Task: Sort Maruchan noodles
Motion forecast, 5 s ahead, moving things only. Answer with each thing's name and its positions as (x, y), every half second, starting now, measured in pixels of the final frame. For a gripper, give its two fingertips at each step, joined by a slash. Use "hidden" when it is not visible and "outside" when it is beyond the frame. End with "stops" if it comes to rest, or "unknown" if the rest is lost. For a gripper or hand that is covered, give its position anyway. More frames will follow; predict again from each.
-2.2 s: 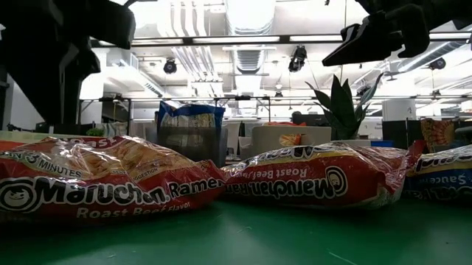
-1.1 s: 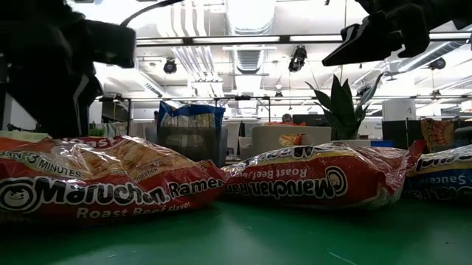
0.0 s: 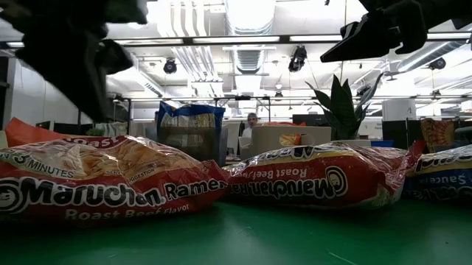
orange ramen packet: (55, 153) (55, 153) (87, 156) (132, 155) (134, 154) (145, 153) (156, 151) (156, 151) (156, 149) (156, 136) (162, 101)
red roast beef ramen packet: (92, 180) (92, 180) (90, 181) (80, 181) stops
robot's left gripper: (101, 120)/(101, 120) (40, 134)/(40, 134) (104, 158)/(104, 158) (116, 136)/(116, 136) (114, 131)/(114, 131) (98, 170)/(98, 170) (95, 185)/(95, 185) (98, 192)/(98, 192) (100, 190)/(100, 190) (102, 182)/(102, 182) (103, 100)/(103, 100)
robot's right gripper: (322, 59)/(321, 59) (320, 53)/(319, 54) (321, 9)/(319, 14) (258, 24)/(258, 30) (216, 89)/(218, 94) (200, 113)/(209, 123) (180, 109)/(206, 134) (170, 122)/(203, 147) (150, 130)/(178, 156) (159, 126)/(169, 136) (171, 73)/(171, 74)

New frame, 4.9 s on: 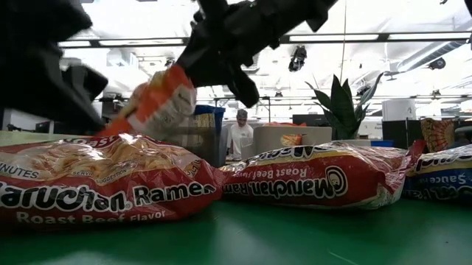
orange ramen packet: (151, 108) (208, 73) (255, 52) (264, 83) (274, 114) (280, 129) (283, 135) (287, 141) stops
robot's left gripper: (101, 126)/(101, 126) outside outside outside outside outside outside outside outside outside outside
robot's right gripper: (168, 81)/(170, 84) (203, 9)/(203, 10) (266, 34)/(266, 34) (287, 86)/(287, 86) (275, 120)/(275, 120) (272, 124)/(274, 122) (284, 108)/(287, 106) (291, 125)/(291, 125) (288, 125)/(288, 125) (283, 108)/(283, 108) (279, 87)/(279, 87)

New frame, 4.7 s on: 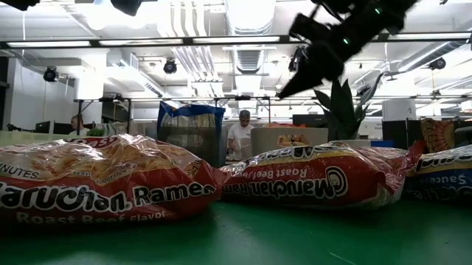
orange ramen packet: (288, 144) (288, 144) (288, 144) (288, 145) (288, 144) (288, 144) (288, 144) (288, 144) (275, 132) (277, 129) (284, 130)
robot's right gripper: (278, 97)/(278, 97) (280, 89)/(280, 90) (284, 137)/(283, 135) (279, 137)/(279, 137) (278, 128)/(278, 128) (280, 135)/(278, 130) (281, 153)/(279, 150) (276, 135)/(276, 135) (278, 117)/(278, 117) (289, 120)/(289, 120) (297, 128)/(293, 126)

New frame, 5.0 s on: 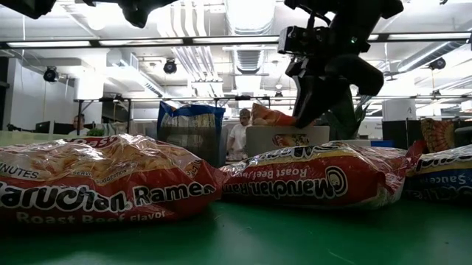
orange ramen packet: (284, 130) (285, 136) (286, 142) (287, 146) stops
red ramen packet: hidden hidden hidden hidden hidden hidden hidden (33, 158) (77, 115) (122, 75) (118, 100)
robot's left gripper: outside outside outside (129, 46)/(129, 46) outside (1, 143)/outside (3, 154)/outside (1, 165)/outside (48, 130)/(48, 130) (128, 41)/(128, 41) (116, 84)/(116, 84)
robot's right gripper: (297, 128)/(293, 126) (299, 127)/(293, 124) (312, 96)/(307, 97) (296, 67)/(293, 69) (293, 58)/(290, 60) stops

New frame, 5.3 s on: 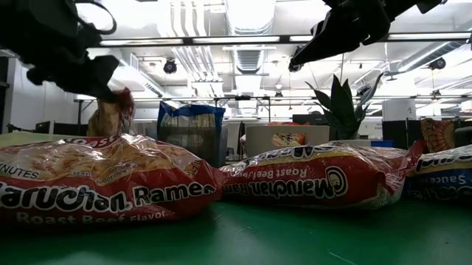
red ramen packet: (111, 120) (105, 132) (101, 143) (100, 147) stops
robot's left gripper: (114, 99)/(114, 99) (107, 115)/(109, 114) (104, 120)/(109, 119) (129, 82)/(135, 82) (161, 48)/(165, 48) (185, 56)/(187, 60) (191, 36)/(191, 40) (212, 17)/(209, 20) (178, 17)/(178, 17) (172, 11)/(172, 11) (179, 9)/(178, 10)
robot's right gripper: (294, 61)/(291, 62) (293, 59)/(291, 61) (293, 59)/(290, 60) (293, 59)/(291, 61) (314, 75)/(313, 81) (373, 87)/(372, 94) (365, 75)/(364, 84) (421, 125)/(418, 126) (386, 135)/(397, 135) (367, 186)/(381, 174) (373, 181)/(376, 178)

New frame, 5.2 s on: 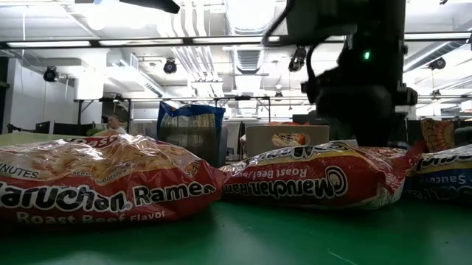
blue ramen packet: (361, 157) (361, 107) (268, 26) (219, 57) (206, 82) (201, 105) (196, 128) (195, 135) stops
robot's left gripper: (179, 9)/(178, 10) (182, 1)/(182, 0) outside (160, 2)/(160, 2) (145, 2)/(145, 1) (147, 5)/(147, 5) (147, 5)/(147, 4) (147, 5)/(147, 5) (147, 5)/(147, 5) (149, 3)/(149, 2) (174, 4)/(174, 2)
robot's right gripper: (372, 171)/(374, 169) (356, 87)/(356, 89) outside (226, 34)/(226, 35) (201, 91)/(201, 92) (201, 123)/(200, 124) (202, 114)/(201, 122) (197, 122)/(198, 122) (196, 145)/(196, 145) (209, 88)/(209, 88) (266, 44)/(266, 44)

